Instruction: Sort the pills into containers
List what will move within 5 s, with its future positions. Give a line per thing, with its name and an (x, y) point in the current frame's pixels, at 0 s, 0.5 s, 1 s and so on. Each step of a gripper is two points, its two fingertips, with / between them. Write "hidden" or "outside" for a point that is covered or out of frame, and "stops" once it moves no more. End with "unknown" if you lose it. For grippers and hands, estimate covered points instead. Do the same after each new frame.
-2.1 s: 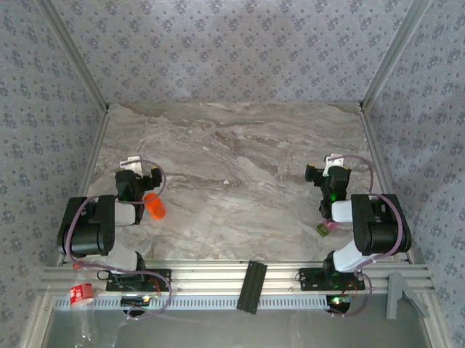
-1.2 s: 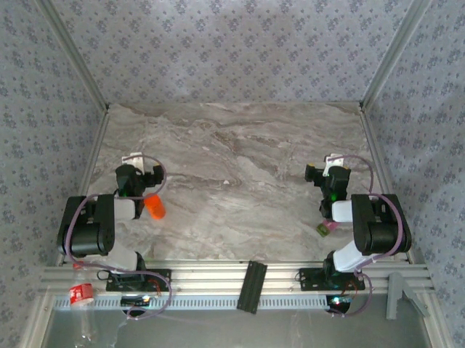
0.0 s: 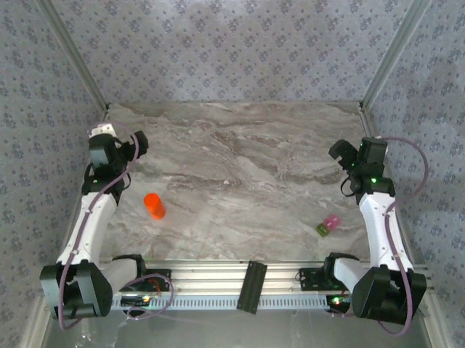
pink and green pill box: (328, 225) (328, 225) (328, 225) (328, 225) (328, 225) (328, 225) (324, 223) (314, 217) (312, 216) (310, 217) (308, 219)
robot's left gripper: (113, 145)/(138, 135) (156, 140)/(180, 134) (179, 142)/(203, 139) (178, 142)/(203, 139) (178, 142)/(203, 140) (183, 145)/(207, 143) (187, 146)/(211, 145) (191, 147)/(215, 146) (197, 146)/(222, 146) stops
robot's right gripper: (339, 148)/(359, 167) (329, 194)/(347, 217) (319, 206)/(337, 227) (301, 189)/(322, 205) (321, 199)/(340, 219) (317, 208)/(335, 228) (307, 203)/(328, 220) (294, 195)/(317, 206) (301, 206)/(325, 217) (294, 208)/(317, 218) (294, 213)/(317, 222)

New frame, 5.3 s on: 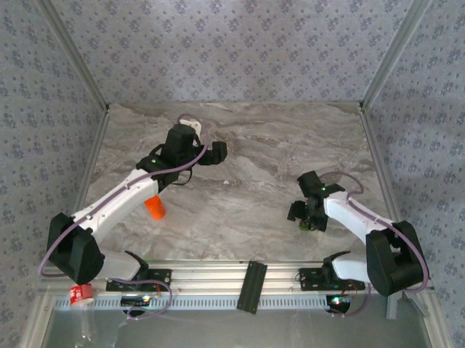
pink and green pill box: (306, 220) (305, 221) (298, 214) (280, 197) (262, 180) (251, 176) (239, 171) (235, 170) (235, 170) (235, 169) (243, 173)
robot's left gripper: (198, 147)/(223, 147) (198, 146)/(223, 147) (197, 147)/(222, 145) (189, 151)/(215, 148) (189, 152)/(210, 142) (209, 159)/(219, 143) (223, 162)/(230, 145) (225, 165)/(232, 148) (229, 166)/(236, 149) (233, 164)/(240, 147) (217, 157)/(227, 140)
robot's right gripper: (294, 219)/(313, 226) (296, 222)/(312, 227) (299, 223)/(309, 225) (293, 217)/(303, 219) (260, 190)/(269, 189) (238, 187)/(246, 184) (233, 182)/(241, 179) (232, 180)/(240, 178) (232, 179)/(240, 177) (232, 179)/(240, 177) (241, 182)/(249, 180)

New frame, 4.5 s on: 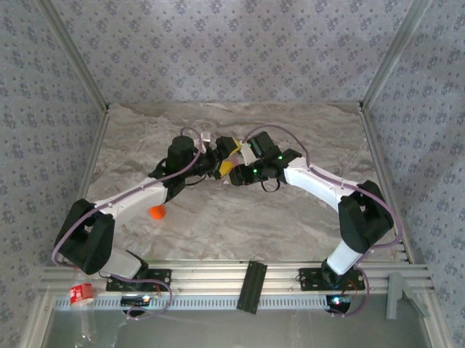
pink and green pill box: (235, 169) (243, 173) (248, 180) (247, 193) (247, 193) (250, 193) stops
robot's left gripper: (233, 163)/(240, 146) (216, 157)/(226, 140) (189, 159)/(203, 141) (190, 161)/(203, 144) (190, 161)/(204, 144) (194, 160)/(208, 143) (205, 173)/(227, 167) (222, 186)/(241, 196) (228, 186)/(246, 197) stops
robot's right gripper: (232, 179)/(240, 177) (242, 182)/(250, 180) (251, 191)/(258, 186) (250, 202)/(257, 195) (254, 206)/(266, 194) (263, 198)/(276, 189) (265, 183)/(280, 184) (259, 185)/(274, 186) stops

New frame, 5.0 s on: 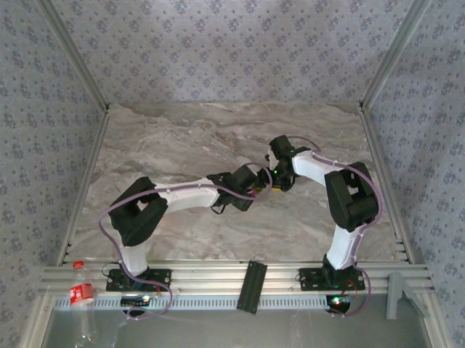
pink and green pill box: (253, 193) (251, 193) (250, 192) (249, 191) (249, 191) (249, 191) (247, 190) (244, 188) hidden hidden hidden
robot's left gripper: (230, 187)/(247, 199) (225, 182)/(243, 193) (220, 178)/(239, 188) (219, 173)/(239, 181) (218, 172)/(237, 180) (218, 174)/(237, 182) (218, 156)/(243, 165) (161, 144)/(190, 141) (145, 158)/(173, 151) (141, 161)/(169, 152) (116, 176)/(137, 158)
robot's right gripper: (258, 186)/(272, 188) (257, 186)/(271, 188) (257, 186)/(271, 188) (257, 186)/(271, 188) (257, 186)/(271, 188) (256, 186)/(270, 188) (254, 179)/(269, 181) (234, 198)/(249, 198) (227, 194)/(243, 194) (226, 192)/(241, 192) (199, 183)/(215, 178)

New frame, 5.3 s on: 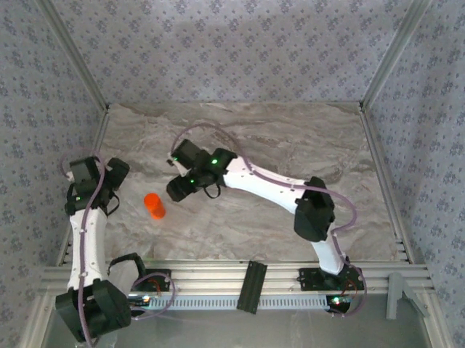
orange pill bottle: (154, 206) (154, 205) (153, 205) (153, 205) (165, 191) (194, 163) (248, 132) (247, 137) (245, 142) stops
robot's left gripper: (107, 190)/(121, 167) (107, 198)/(113, 173) (107, 197)/(112, 172) (109, 197)/(113, 172) (113, 194)/(117, 169) (133, 172)/(146, 152) (185, 151)/(207, 150) (232, 149)/(247, 165) (242, 141)/(252, 157) (244, 141)/(253, 155) (246, 142)/(254, 153)
robot's right gripper: (175, 193)/(191, 182) (154, 205)/(171, 189) (145, 204)/(160, 188) (144, 207)/(158, 193) (146, 206)/(155, 196) (188, 156)/(200, 150) (253, 123)/(265, 121) (263, 128)/(274, 128) (250, 130)/(260, 131) (241, 136)/(251, 136) (241, 137)/(251, 138)

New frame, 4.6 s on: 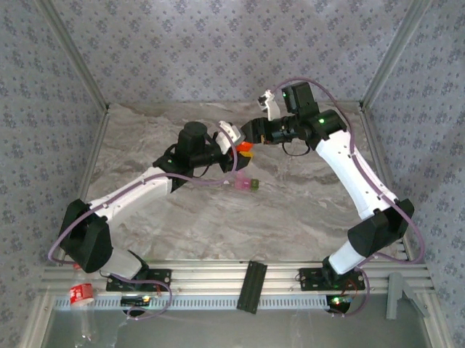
robot's left gripper: (245, 141)/(253, 154) (247, 142)/(254, 153) (247, 144)/(254, 155) (245, 143)/(252, 153) (246, 150)/(252, 161) (246, 151)/(252, 162) (246, 152)/(252, 163) (246, 152)/(252, 163) (247, 152)/(253, 163) (244, 149)/(251, 160) (243, 149)/(250, 160)
robot's right gripper: (240, 136)/(250, 137) (241, 137)/(251, 138) (245, 137)/(253, 140) (266, 123)/(278, 130) (274, 133)/(284, 142) (256, 136)/(265, 144) (251, 137)/(259, 144) (252, 139)/(258, 143) (254, 141)/(259, 140) (261, 128)/(271, 138) (248, 134)/(258, 142)

